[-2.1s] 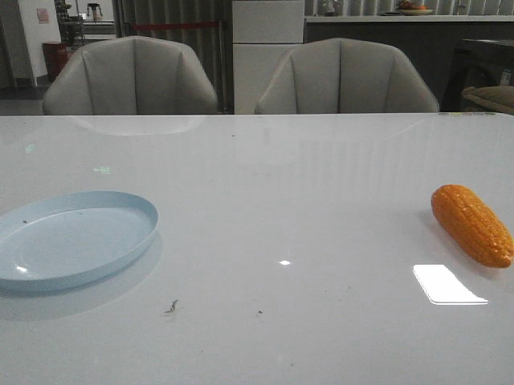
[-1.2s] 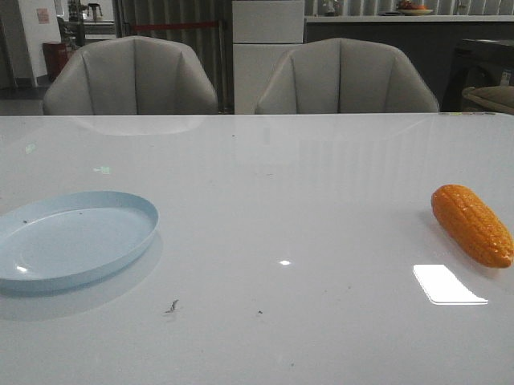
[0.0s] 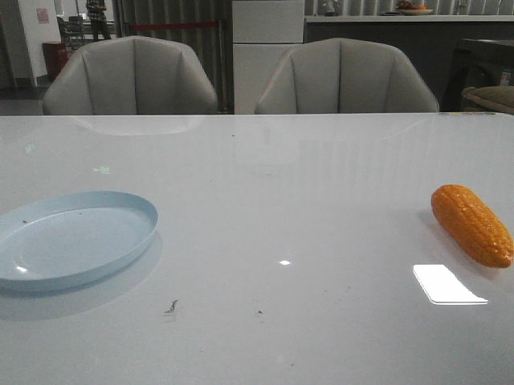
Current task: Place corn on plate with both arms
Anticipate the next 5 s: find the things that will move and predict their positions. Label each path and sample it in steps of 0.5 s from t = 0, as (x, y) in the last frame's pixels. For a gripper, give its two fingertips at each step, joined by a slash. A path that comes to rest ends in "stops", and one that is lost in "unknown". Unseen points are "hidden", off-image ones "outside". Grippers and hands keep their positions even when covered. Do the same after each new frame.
light blue plate: (67, 240) (67, 240) (67, 240) (67, 240) (67, 240) (67, 240) (69, 240) (81, 230) (119, 200) (206, 188) (236, 198)
robot's left gripper: outside outside outside outside outside outside/(27, 203) outside/(25, 219) (10, 237)/(23, 236) (41, 158)/(51, 156) (138, 141)/(147, 139) (173, 216)/(183, 214)

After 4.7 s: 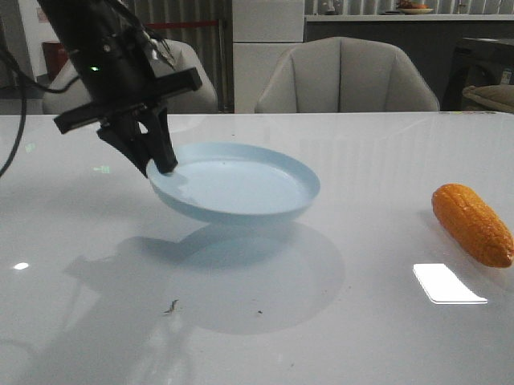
light blue plate: (234, 184) (237, 205) (241, 227) (243, 241) stops
orange corn cob: (472, 225) (472, 225) (472, 225) (472, 225) (472, 225) (472, 225) (472, 225) (472, 225) (472, 225) (468, 216) (404, 140)
robot's left gripper: (161, 166)/(170, 164) (172, 221)/(185, 219) (173, 192)/(202, 186) outside outside outside outside outside outside outside outside
robot's right gripper: outside outside outside outside outside outside (465, 64)/outside (439, 174)/(486, 177) (440, 213)/(486, 215) (441, 218)/(480, 220) (384, 126)/(417, 123)

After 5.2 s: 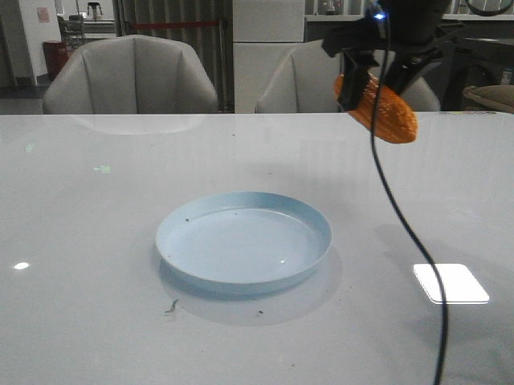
orange corn cob: (375, 107) (329, 158) (283, 209) (266, 228) stops
robot's right gripper: (346, 103)/(378, 100) (267, 145)/(299, 138) (234, 223)/(265, 211) (232, 207)/(270, 194) outside (512, 13)/outside outside stops

